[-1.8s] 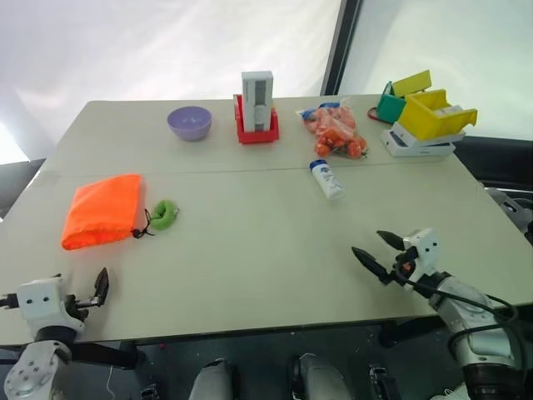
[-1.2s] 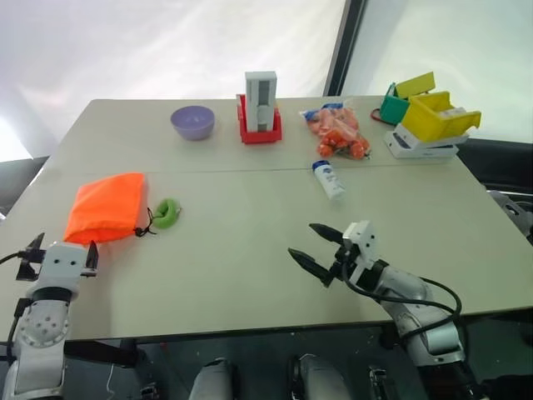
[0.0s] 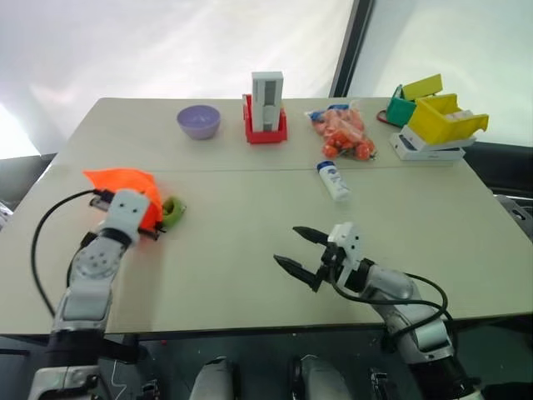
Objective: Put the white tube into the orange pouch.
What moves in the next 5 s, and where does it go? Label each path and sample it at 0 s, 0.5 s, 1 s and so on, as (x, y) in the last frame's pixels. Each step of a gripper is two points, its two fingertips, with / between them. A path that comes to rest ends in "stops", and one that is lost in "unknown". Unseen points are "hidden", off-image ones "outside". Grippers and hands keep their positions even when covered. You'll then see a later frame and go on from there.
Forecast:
orange drawstring pouch: (127, 198) (214, 193) (245, 205) (239, 214) (237, 214) (235, 215) (238, 214) (242, 214) (244, 212) (242, 211) (240, 216)
green plush ring: (172, 212) hidden (286, 214) (283, 215) (282, 215) (281, 216) (283, 216) (286, 216) (285, 216) (285, 216) (277, 233)
white tube with blue cap: (334, 181) (331, 180) (330, 180) (328, 179) (327, 176) (313, 214) (286, 242) (270, 235) hidden (247, 213) (236, 221)
left gripper: (126, 193)/(132, 196) (219, 172)/(224, 176) (246, 198)/(251, 201) (239, 216)/(244, 219) (236, 216)/(240, 219) (236, 216)/(239, 219) (241, 216)/(243, 219) (253, 219)/(254, 222) (263, 224)/(265, 227) (250, 229)/(251, 231) (207, 235)/(208, 238)
right gripper: (273, 255)/(292, 227) (304, 222)/(329, 204) (318, 199)/(345, 189) (322, 191)/(345, 185) (326, 189)/(346, 185) (321, 233)/(340, 221) (300, 263)/(316, 245) (281, 254)/(297, 237) (264, 240)/(279, 225) (252, 243)/(270, 222) (265, 255)/(283, 226)

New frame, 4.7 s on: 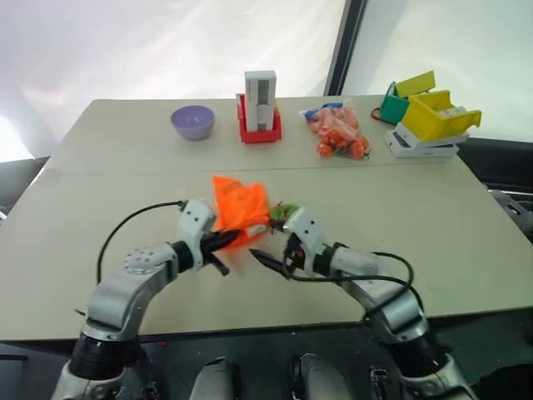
orange drawstring pouch: (240, 211) (242, 216) (247, 215) (255, 217) (267, 224) (263, 229) (258, 230) (258, 230) (260, 229) (252, 225) (251, 225)
green plush ring: (285, 216) (279, 233) (282, 234) (314, 224) (349, 209) (335, 196) (331, 188) (339, 186) (349, 193) (348, 189) (346, 187)
white tube with blue cap: (247, 213) (239, 222) (244, 226) (249, 228) hidden hidden hidden hidden hidden hidden hidden
left gripper: (239, 230)/(240, 233) (210, 235)/(211, 238) (218, 234)/(219, 238) (235, 217)/(241, 232) (245, 199)/(262, 218) (295, 188)/(311, 215) (294, 197)/(307, 221) (288, 195)/(302, 221) (293, 195)/(309, 224) (307, 200)/(321, 229) (306, 197)/(319, 220)
right gripper: (249, 249)/(271, 223) (269, 251)/(284, 227) (280, 241)/(288, 230) (314, 226)/(317, 220) (351, 213)/(355, 208) (337, 199)/(342, 193) (334, 192)/(339, 186) (340, 190)/(345, 185) (350, 197)/(354, 192) (350, 192)/(354, 188) (348, 190)/(352, 186)

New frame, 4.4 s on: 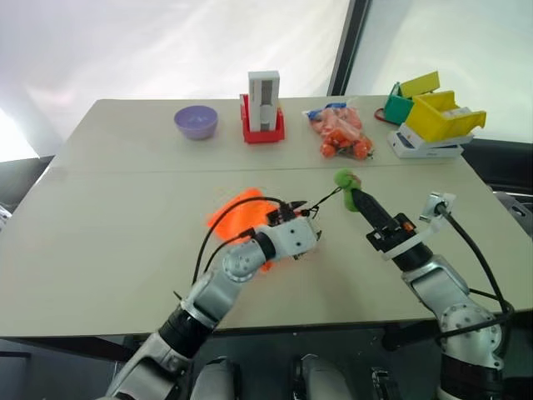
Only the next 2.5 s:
left gripper: (307, 201)/(321, 231) (306, 198)/(319, 222) (305, 195)/(317, 213) (303, 192)/(315, 208) (299, 204)/(305, 209) (281, 221)/(286, 229)

